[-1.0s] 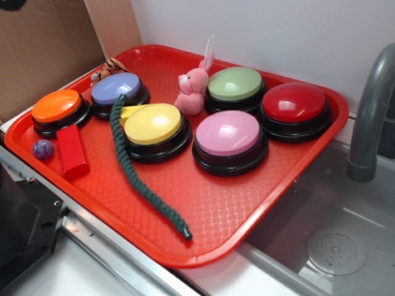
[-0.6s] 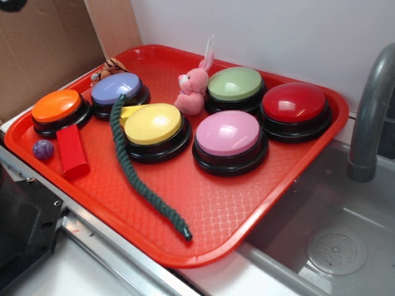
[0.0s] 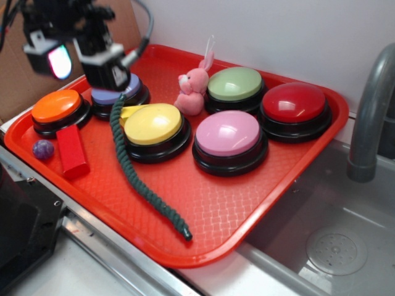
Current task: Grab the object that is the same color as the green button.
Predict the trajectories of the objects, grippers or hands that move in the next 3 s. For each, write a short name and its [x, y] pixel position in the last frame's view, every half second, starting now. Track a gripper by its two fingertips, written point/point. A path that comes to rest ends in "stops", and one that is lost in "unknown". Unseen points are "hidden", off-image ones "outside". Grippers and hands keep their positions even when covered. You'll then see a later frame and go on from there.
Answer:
dark green rope: [136, 177] [136, 177] [136, 177] [136, 177] [134, 179] [126, 159] [119, 139]
robot's right gripper: [67, 73]/[112, 81] [99, 144]/[152, 144] [111, 176]/[162, 171] [129, 184]/[168, 177] [135, 182]/[158, 178] [132, 179]/[147, 178] [129, 121]/[144, 123]

